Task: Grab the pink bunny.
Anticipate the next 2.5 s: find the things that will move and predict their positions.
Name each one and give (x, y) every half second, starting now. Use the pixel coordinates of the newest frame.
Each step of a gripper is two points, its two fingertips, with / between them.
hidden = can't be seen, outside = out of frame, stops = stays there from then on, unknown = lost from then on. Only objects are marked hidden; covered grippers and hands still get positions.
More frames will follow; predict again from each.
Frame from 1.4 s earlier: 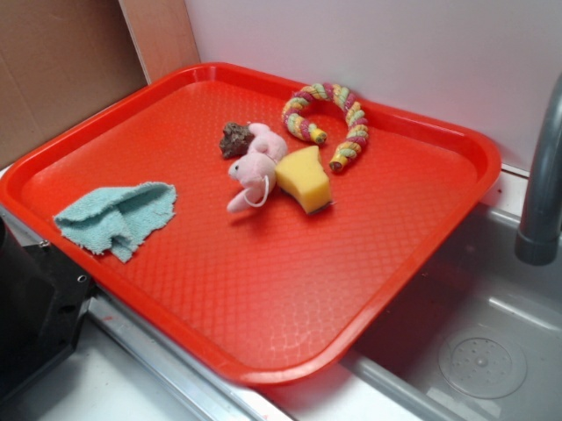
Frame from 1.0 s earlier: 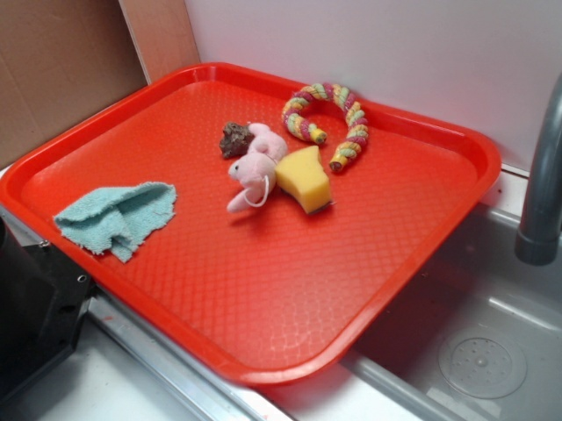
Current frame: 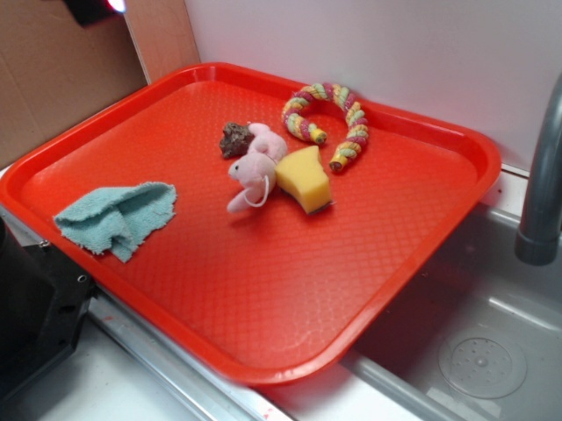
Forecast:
pink plush bunny: (257, 165) (257, 165) (257, 165) (268, 178) (272, 182) (247, 137)
yellow sponge: (304, 179) (304, 179) (304, 179) (318, 184) stops
robot's right gripper: (120, 21)/outside (202, 86)/(270, 58) (234, 140)/(296, 116) (244, 177)/(305, 157) (253, 187)/(291, 175) (229, 117)/(270, 114)

